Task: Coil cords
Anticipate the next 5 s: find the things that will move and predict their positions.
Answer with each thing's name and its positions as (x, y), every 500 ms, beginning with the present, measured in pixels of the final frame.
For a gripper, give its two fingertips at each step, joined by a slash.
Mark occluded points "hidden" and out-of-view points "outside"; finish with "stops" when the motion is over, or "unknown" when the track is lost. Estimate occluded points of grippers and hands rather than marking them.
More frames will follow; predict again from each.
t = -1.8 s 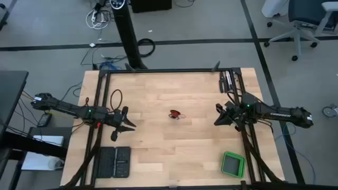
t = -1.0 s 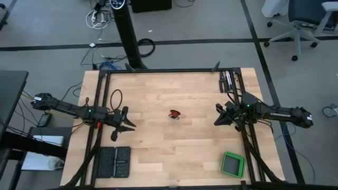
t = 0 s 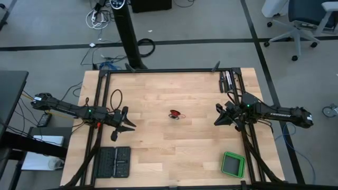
robot's left gripper: (136, 127)/(135, 130) (136, 127)/(135, 130) (136, 127)/(135, 130) (136, 127)/(135, 130) (136, 127)/(135, 130) (136, 125)/(135, 128) (137, 122)/(137, 125) (149, 118)/(149, 121) (165, 114)/(165, 117) (170, 112)/(170, 116) (170, 113)/(170, 117)
robot's right gripper: (215, 124)/(214, 124) (215, 124)/(214, 124) (215, 124)/(214, 124) (215, 124)/(214, 124) (215, 124)/(214, 124) (215, 124)/(214, 124) (213, 117)/(212, 117) (208, 110)/(207, 110) (201, 109)/(201, 108) (196, 114)/(196, 113) (193, 116)/(193, 116)

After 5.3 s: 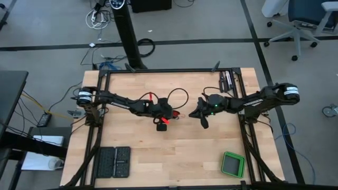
red wire spool: (175, 115) (175, 115) (177, 115) (175, 117) (176, 119) (177, 120) (178, 120) (179, 118) (179, 119) (179, 122) (175, 120)
robot's left gripper: (171, 114)/(171, 118) (172, 113)/(172, 118) (174, 116)/(174, 116) (171, 120)/(171, 120) (170, 123)/(170, 123) (170, 122)/(170, 122) (173, 120)/(173, 120) (173, 119)/(173, 119) (174, 121)/(174, 121) (173, 125)/(173, 125) (171, 121)/(171, 121)
robot's right gripper: (189, 116)/(189, 116) (185, 117)/(185, 116) (183, 119)/(183, 118) (183, 120)/(183, 120) (184, 122)/(184, 122) (180, 124)/(180, 121) (181, 125)/(179, 121) (179, 123)/(178, 119) (179, 118)/(179, 118) (175, 111)/(175, 111) (175, 109)/(175, 109)

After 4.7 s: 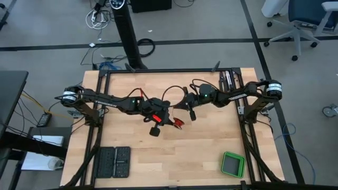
red wire spool: (178, 123) (173, 118) (176, 116) (179, 120) (173, 119) (164, 114) (167, 113) (171, 114) (175, 114) (179, 113) (181, 118)
thin red wire: (174, 113) (178, 114) (181, 114) (179, 110) (176, 108) (178, 110) (182, 116) (184, 118) (186, 118) (187, 120) (180, 115)
robot's left gripper: (173, 124)/(173, 124) (166, 119)/(166, 119) (169, 114)/(169, 114) (175, 122)/(175, 122) (167, 125)/(167, 125) (160, 115)/(160, 115) (162, 114)/(162, 114) (167, 116)/(167, 116) (170, 115)/(170, 115) (171, 115)/(171, 115) (177, 120)/(177, 120)
robot's right gripper: (174, 108)/(174, 108) (181, 109)/(181, 109) (186, 114)/(186, 114) (177, 101)/(177, 101) (178, 86)/(178, 86) (187, 106)/(187, 106) (201, 117)/(202, 115) (189, 117)/(189, 113) (185, 113)/(184, 109) (185, 114)/(185, 114) (178, 107)/(178, 107)

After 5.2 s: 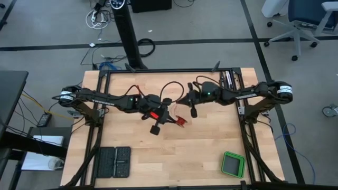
red wire spool: (181, 121) (167, 111) (177, 108) (177, 107) (170, 109) (163, 111) (159, 109) (158, 106) (168, 105) (176, 106) (180, 106)
thin red wire: (174, 110) (183, 110) (190, 117) (191, 117) (189, 112) (186, 108) (191, 112) (193, 115) (194, 119) (196, 122) (197, 122)
robot's left gripper: (175, 122)/(175, 122) (162, 113)/(162, 113) (171, 104)/(171, 104) (177, 121)/(177, 121) (166, 119)/(166, 119) (158, 112)/(158, 112) (153, 109)/(153, 109) (154, 106)/(154, 106) (163, 106)/(163, 106) (172, 107)/(172, 107) (174, 107)/(174, 107)
robot's right gripper: (176, 102)/(176, 102) (185, 104)/(185, 104) (189, 116)/(189, 116) (181, 96)/(181, 96) (183, 84)/(183, 84) (191, 101)/(191, 101) (200, 114)/(200, 114) (206, 113)/(206, 113) (202, 117)/(202, 113) (186, 112)/(185, 108) (181, 114)/(180, 110)

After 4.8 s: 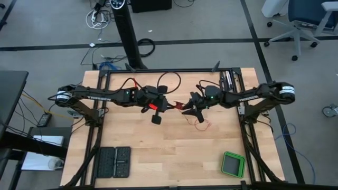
red wire spool: (179, 106) (181, 107) (181, 111) (178, 111) (168, 110) (167, 108) (169, 109) (172, 110) (174, 110) (176, 109) (176, 107)
thin red wire: (196, 122) (198, 122) (195, 119) (194, 116) (194, 116) (187, 127) (188, 133) (190, 136) stops
robot's left gripper: (174, 107)/(174, 107) (175, 108)/(175, 108) (175, 116)/(175, 116) (172, 115)/(172, 115) (163, 112)/(163, 112) (161, 110)/(161, 110) (167, 114)/(167, 114) (166, 109)/(166, 109) (168, 110)/(168, 110) (171, 109)/(171, 109) (171, 107)/(171, 107)
robot's right gripper: (182, 113)/(181, 110) (180, 112)/(180, 111) (176, 99)/(176, 99) (173, 97)/(173, 97) (186, 102)/(186, 102) (191, 106)/(190, 105) (187, 112)/(186, 111) (183, 116)/(183, 114) (181, 111)/(180, 108) (180, 110)/(180, 106) (181, 104)/(181, 104)

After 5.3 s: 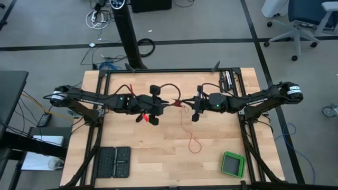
red wire spool: (177, 103) (178, 100) (178, 97) (178, 97) (178, 98) (177, 98) (178, 98) (180, 96) (182, 87) (185, 87) (187, 97)
thin red wire: (190, 132) (189, 131) (187, 129) (187, 129) (187, 129) (186, 129) (186, 128) (182, 121) (181, 116) stops
robot's left gripper: (168, 102)/(168, 104) (168, 104)/(168, 107) (167, 100)/(168, 102) (168, 102)/(170, 107) (166, 101)/(168, 106) (167, 102)/(168, 107) (168, 106)/(168, 106) (161, 93)/(161, 93) (169, 98)/(169, 98) (174, 104)/(174, 104) (155, 97)/(155, 97)
robot's right gripper: (182, 101)/(182, 101) (183, 94)/(183, 94) (183, 95)/(183, 95) (183, 95)/(183, 95) (182, 97)/(182, 97) (182, 97)/(182, 97) (182, 97)/(182, 97) (184, 98)/(184, 98) (189, 86)/(189, 86) (188, 81)/(188, 81) (192, 95)/(192, 95)

